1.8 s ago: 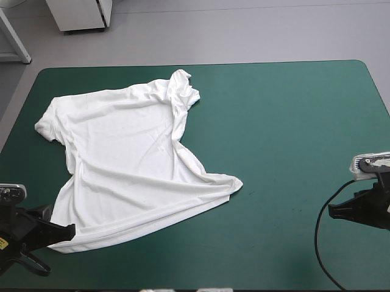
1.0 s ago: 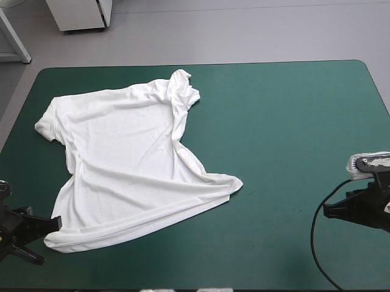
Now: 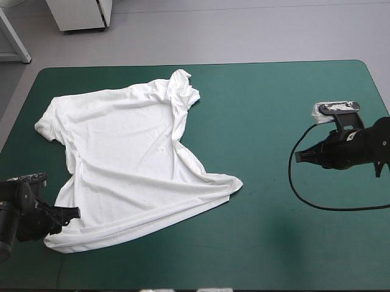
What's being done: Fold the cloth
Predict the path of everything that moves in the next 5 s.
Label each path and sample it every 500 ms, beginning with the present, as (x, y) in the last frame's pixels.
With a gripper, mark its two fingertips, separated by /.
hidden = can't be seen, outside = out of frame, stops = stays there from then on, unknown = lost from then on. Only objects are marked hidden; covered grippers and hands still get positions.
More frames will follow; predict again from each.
white T-shirt: (125, 164) (125, 164) (125, 164) (125, 164) (125, 164) (125, 164) (125, 164) (141, 139) (158, 113) (173, 109) (173, 97)
left gripper: (66, 223)/(57, 232) (64, 227)/(58, 233) (62, 230)/(59, 235) (62, 231)/(60, 235) (62, 231)/(60, 235) (62, 231)/(60, 235) (62, 231)/(60, 235) outside outside outside outside
right gripper: (322, 148)/(324, 167) (315, 148)/(318, 167) (308, 148)/(311, 167) (272, 158)/(277, 175) (228, 170)/(237, 184) (221, 177)/(231, 187) (227, 184)/(230, 187) (260, 124)/(263, 129) (295, 60)/(297, 65) (317, 19)/(319, 26) outside

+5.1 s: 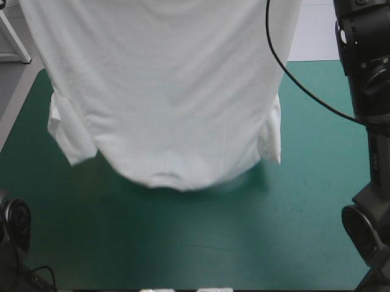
white T-shirt: (168, 73) (183, 64) (191, 81) (194, 113) (198, 142) (198, 159) (197, 165) stops
left gripper: outside (84, 47)/(83, 51) (97, 92)/(95, 96) (105, 159)/(103, 162) (98, 216)/(96, 219) (93, 248)/(91, 252) (94, 236)/(90, 252) (85, 184)/(82, 208) (94, 137)/(93, 158) (111, 126)/(111, 143) (119, 131)/(120, 147)
right gripper: outside (286, 48)/(288, 52) (281, 91)/(282, 95) (282, 155)/(283, 159) (296, 212)/(297, 216) (302, 242)/(304, 246) (299, 227)/(302, 246) (309, 175)/(313, 202) (309, 138)/(312, 164) (304, 130)/(308, 154) (300, 129)/(304, 153)

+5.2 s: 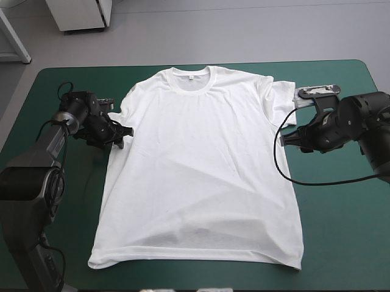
white T-shirt: (197, 167) (197, 167) (197, 167) (197, 167) (197, 163) (197, 147) (196, 107) (194, 98) (199, 86) (201, 75) (203, 120)
left gripper: (120, 133)/(121, 148) (115, 144)/(114, 148) (117, 144)/(117, 148) (119, 144)/(118, 147) (117, 128)/(116, 131) (103, 96)/(102, 99) (67, 42)/(66, 47) (60, 22)/(60, 28) (84, 13)/(84, 17) (101, 63)/(100, 67) (118, 135)/(117, 139)
right gripper: (299, 129)/(303, 152) (290, 124)/(294, 144) (278, 127)/(292, 126) (271, 143)/(285, 144) (277, 139)/(280, 140) (286, 98)/(288, 99) (315, 42)/(317, 46) (335, 9)/(336, 15) (313, 11)/(314, 15) (300, 65)/(302, 68) (287, 144)/(289, 146)

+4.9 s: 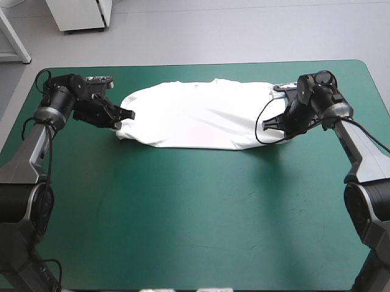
white T-shirt: (203, 114) (204, 156) (206, 166) stops
left gripper: (119, 125)/(118, 129) (110, 201)/(109, 205) (113, 186)/(111, 199) (109, 176)/(107, 191) (103, 172)/(102, 187) (99, 171)/(99, 185) (103, 186)/(101, 193) (109, 189)/(108, 193) (109, 173)/(108, 177) (137, 169)/(135, 173) (142, 168)/(138, 174)
right gripper: (285, 136)/(288, 138) (296, 201)/(299, 203) (293, 187)/(304, 189) (298, 161)/(308, 171) (305, 136)/(312, 155) (311, 120)/(315, 145) (311, 120)/(316, 145) (313, 119)/(316, 144) (313, 119)/(317, 144) (315, 119)/(318, 144) (318, 130)/(325, 149)

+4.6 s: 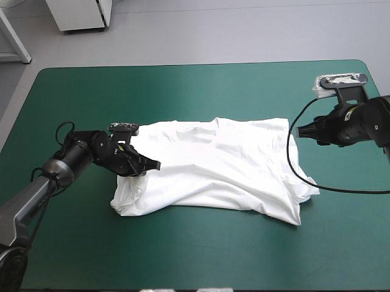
left gripper: (146, 172)/(144, 175) (141, 167)/(136, 174) (136, 162)/(129, 173) (131, 158)/(121, 172) (131, 158)/(121, 171) (131, 158)/(121, 171) (131, 158)/(121, 171) (131, 158)/(121, 171) (129, 163)/(118, 176) (124, 174)/(114, 187) (123, 185)/(114, 198)
right gripper: (315, 119)/(319, 144) (318, 133)/(327, 151) (322, 146)/(335, 158) (325, 159)/(343, 164) (316, 178)/(326, 183) (308, 192)/(311, 196) (295, 178)/(297, 181) (260, 177)/(263, 180) (262, 180)/(266, 187) (279, 176)/(283, 189) (291, 174)/(296, 192)

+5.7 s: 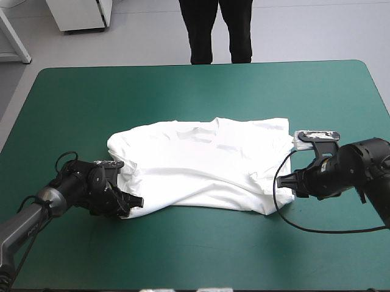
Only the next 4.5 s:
white T-shirt: (203, 165) (203, 166) (204, 166) (203, 165) (202, 150) (203, 137) stops
left gripper: (132, 204)/(124, 217) (129, 213)/(126, 217) (128, 213)/(126, 216) (123, 203)/(121, 207) (122, 166)/(120, 169) (131, 128)/(129, 130) (139, 121)/(136, 123) (144, 120)/(134, 124) (143, 99)/(131, 105) (178, 111)/(166, 117)
right gripper: (294, 178)/(299, 196) (287, 189)/(294, 201) (281, 207)/(285, 212) (285, 201)/(288, 206) (289, 163)/(291, 167) (288, 127)/(290, 130) (282, 119)/(284, 121) (274, 119)/(286, 122) (277, 112)/(294, 113) (284, 107)/(303, 108)

